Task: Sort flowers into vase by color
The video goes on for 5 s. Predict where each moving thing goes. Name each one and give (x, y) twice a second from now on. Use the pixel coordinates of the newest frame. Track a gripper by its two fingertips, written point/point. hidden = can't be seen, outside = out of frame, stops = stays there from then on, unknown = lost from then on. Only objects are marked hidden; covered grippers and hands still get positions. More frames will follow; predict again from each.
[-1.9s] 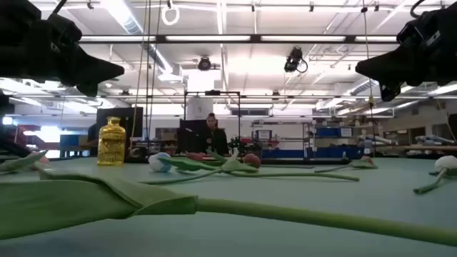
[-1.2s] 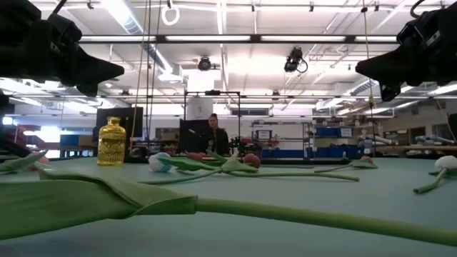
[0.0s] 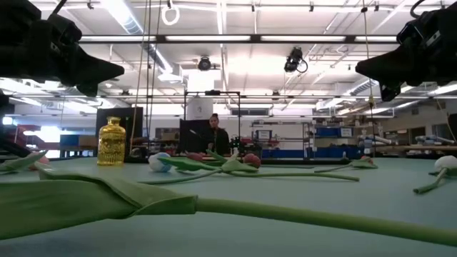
light pink tulip: (20, 164) (20, 164) (20, 164) (20, 164) (20, 164) (20, 164) (20, 164) (20, 164) (23, 165) (37, 164) (44, 164)
robot's left gripper: (123, 72)/(122, 71) (123, 72)/(122, 71) (124, 47)/(124, 46) (125, 50)/(125, 48) (133, 58)/(133, 57) (88, 104)/(90, 103) (24, 130)/(41, 128) outside/(9, 160) outside/(14, 179) (8, 179)/(13, 179) (11, 179)/(16, 179)
robot's right gripper: (356, 68)/(354, 71) (356, 68)/(354, 71) (355, 61)/(353, 62) (363, 26)/(363, 29) (364, 55)/(364, 59) (356, 61)/(356, 66) (352, 60)/(352, 69) (349, 69)/(351, 86) (349, 67)/(350, 84) (349, 67)/(350, 84) (343, 87)/(347, 104)

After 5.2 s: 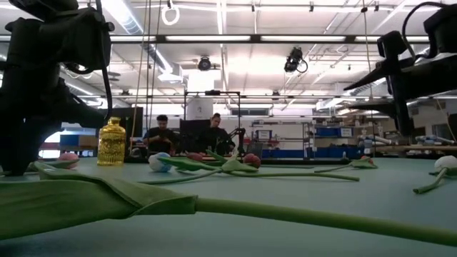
white tulip: (441, 173) (441, 173) (441, 173) (441, 173) (441, 173) (441, 173) (441, 173) (439, 171) (430, 170) (375, 144) (269, 75)
robot's left gripper: (12, 179)/(16, 179) (12, 179)/(17, 179) (14, 179)/(18, 179) outside/(21, 162) (33, 139)/(61, 134) (45, 133)/(70, 125) (99, 100)/(112, 85) (147, 62)/(152, 46) (164, 42)/(166, 24) (164, 41)/(167, 24) (169, 29)/(171, 13)
robot's right gripper: (342, 93)/(347, 109) (342, 94)/(346, 111) (340, 93)/(345, 110) (342, 97)/(352, 113) (346, 107)/(362, 118) (320, 102)/(336, 112) (393, 141)/(418, 144) (449, 163)/outside (428, 188)/outside (387, 165)/(388, 165) (257, 76)/(257, 76)

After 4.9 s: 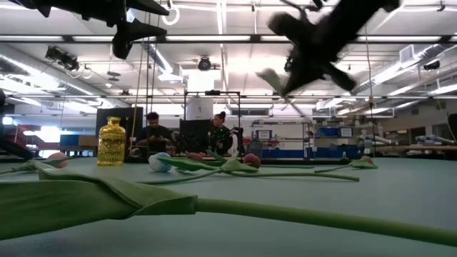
white tulip: (280, 87) (234, 34) (214, 29) (176, 26) (165, 27) (165, 27) (165, 27) (161, 25) (145, 16) (143, 19) (141, 25)
robot's left gripper: (168, 31)/(170, 14) (184, 25)/(186, 8) (176, 10)/outside (145, 11)/outside (149, 20)/(155, 7) (162, 17)/(167, 2) (170, 9)/(171, 5) (166, 4)/(166, 3) outside outside (147, 19)/(148, 18)
robot's right gripper: (273, 91)/(273, 91) (231, 38)/(231, 38) (215, 17)/(216, 17) (173, 11)/(173, 11) (165, 13)/(165, 13) (165, 12)/(165, 12) (165, 12)/(165, 12) (180, 12)/(183, 19) outside outside outside

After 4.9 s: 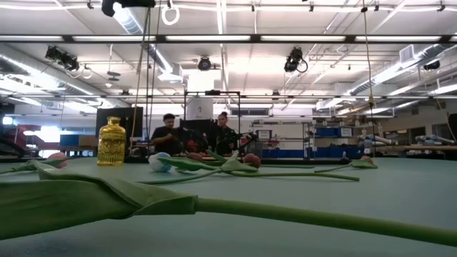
white tulip: (146, 21) (127, 34) (121, 38) (119, 44) (118, 59) (117, 76) (114, 89) stops
robot's left gripper: (154, 8)/(154, 7) (133, 34)/(134, 34) (123, 33)/(124, 33) (122, 43)/(123, 43) (122, 53)/(122, 53) (118, 71)/(122, 71) (110, 81)/(121, 77) (83, 80)/(96, 74) (94, 88)/(106, 75) (136, 92)/(150, 79) (166, 128)/(185, 115)

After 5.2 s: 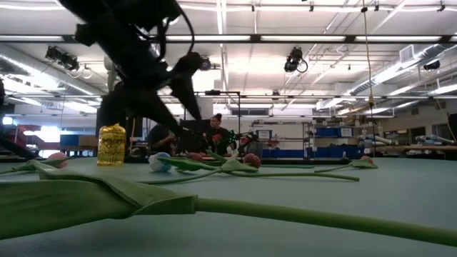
light blue tulip: (213, 168) (213, 168) (214, 168) (223, 168) (229, 167) (203, 144) (209, 95) (211, 52) (218, 22) stops
dark pink tulip: (221, 169) (221, 169) (221, 169) (227, 170) (220, 166) (218, 151) (257, 148) (311, 178) (323, 186) stops
robot's left gripper: (185, 134)/(202, 120) (195, 163)/(214, 150) (187, 169)/(200, 161) (198, 174)/(199, 173) (205, 166)/(207, 165) (172, 131)/(174, 130) (205, 71)/(206, 70) (203, 45)/(204, 44) outside outside outside
robot's right gripper: outside outside outside outside outside outside outside outside outside outside outside/(216, 2)

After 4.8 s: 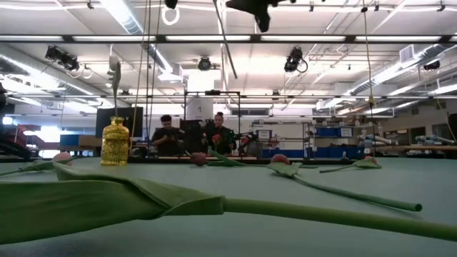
light blue tulip: (220, 21) (221, 19) (222, 16) (220, 13) (218, 5) (169, 3) (168, 18) (142, 18) (127, 24) (124, 28) (133, 29)
robot's left gripper: outside outside outside outside outside outside outside outside (136, 4)/(136, 4) (131, 3)/(132, 2) (140, 14)/(140, 14)
robot's right gripper: outside/(225, 4) outside/(217, 3) outside outside outside outside outside outside outside outside outside

